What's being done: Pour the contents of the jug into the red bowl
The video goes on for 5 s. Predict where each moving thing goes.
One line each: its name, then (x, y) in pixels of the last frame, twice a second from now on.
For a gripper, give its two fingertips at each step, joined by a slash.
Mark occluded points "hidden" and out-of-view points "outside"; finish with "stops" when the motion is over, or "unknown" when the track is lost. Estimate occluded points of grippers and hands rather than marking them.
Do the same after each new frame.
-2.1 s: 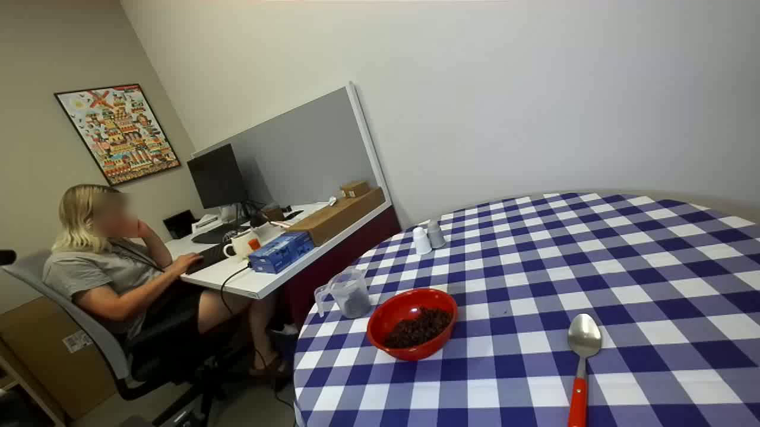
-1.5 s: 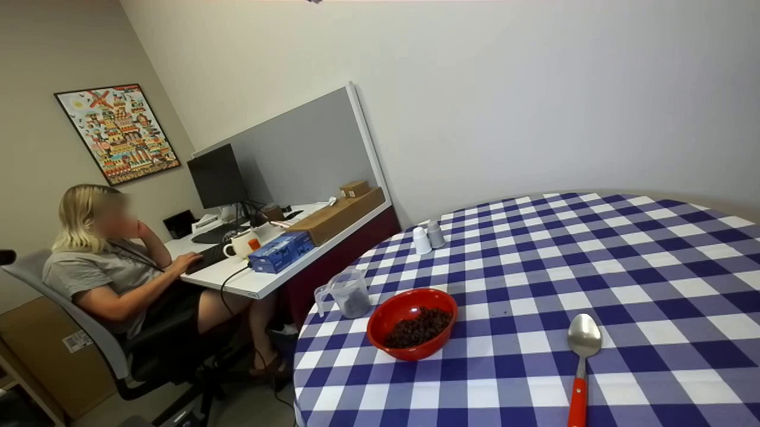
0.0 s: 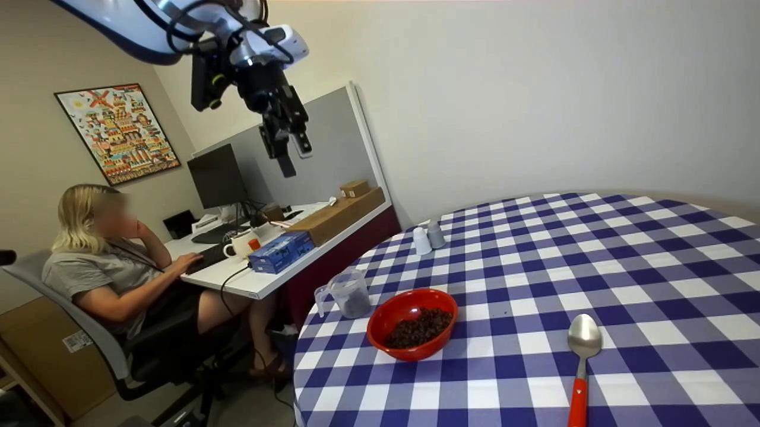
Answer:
clear plastic measuring jug: (347, 294) (347, 294) (347, 294) (347, 294) (347, 294) (347, 294) (347, 294) (347, 294) (347, 287) (348, 273) (349, 259)
gripper: (310, 158)/(294, 176) (305, 195)/(295, 203) (301, 211)/(293, 217) (302, 216)/(294, 220) (315, 237)/(310, 232) (325, 257)/(324, 249) (320, 278)/(321, 268) (320, 294)/(321, 284) (323, 302)/(322, 295) (323, 300)/(322, 297) (328, 276)/(326, 274)

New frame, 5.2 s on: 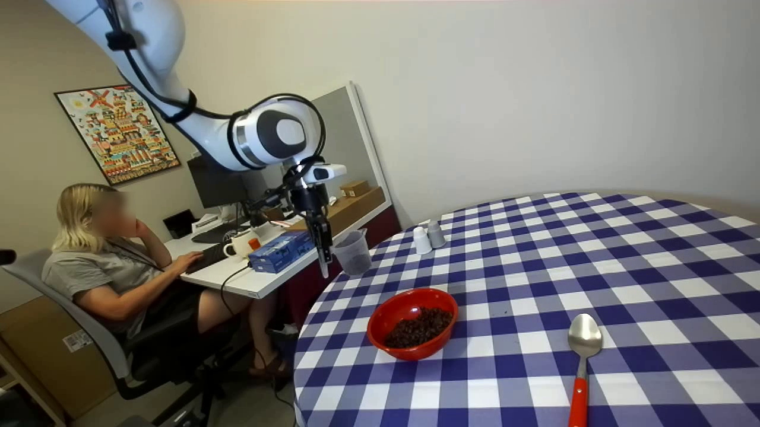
clear plastic measuring jug: (349, 254) (364, 252) (379, 250) (394, 247) (408, 246) (421, 244) (433, 243) (438, 231) (443, 219) (441, 210) (440, 204)
gripper: (329, 263)/(326, 261) (342, 254)/(337, 254) (358, 249)/(349, 253) (381, 234)/(369, 243) (397, 229)/(384, 241) (413, 223)/(403, 236) (423, 209)/(417, 221) (426, 196)/(424, 206) (424, 184)/(424, 192) (419, 177)/(421, 184) (415, 173)/(417, 178)

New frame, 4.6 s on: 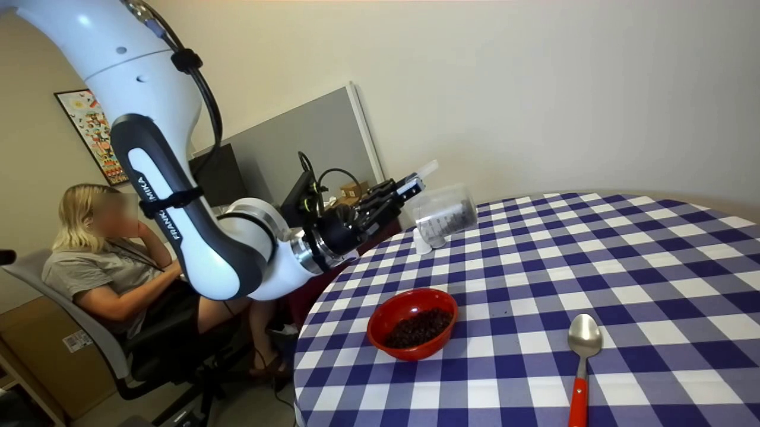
clear plastic measuring jug: (441, 209) (439, 202) (437, 197) (436, 192) (436, 187) (435, 183) (434, 180) (432, 187) (420, 206) (393, 211) (354, 211)
gripper: (418, 176)/(420, 183) (414, 172)/(417, 177) (410, 167)/(414, 171) (408, 162)/(412, 165) (405, 156)/(408, 159) (403, 154)/(406, 156) (400, 151)/(404, 154) (403, 154)/(406, 162) (394, 170)/(391, 184) (369, 184)/(361, 199) (338, 171)/(328, 185)

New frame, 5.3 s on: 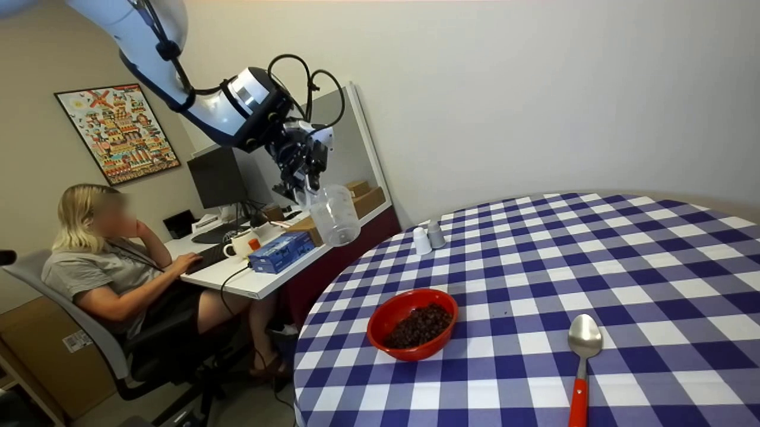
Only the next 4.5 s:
clear plastic measuring jug: (332, 215) (349, 227) (366, 238) (384, 245) (378, 242) (364, 253) (355, 272) (349, 293) (343, 314) (341, 319)
gripper: (316, 192)/(306, 202) (312, 233)/(304, 237) (347, 249)/(340, 250) (377, 255)/(371, 255) (367, 260)/(360, 259) (348, 259)/(341, 259) (341, 305)/(334, 304) (335, 323)/(328, 322) (322, 333)/(313, 329) (315, 317)/(297, 308)

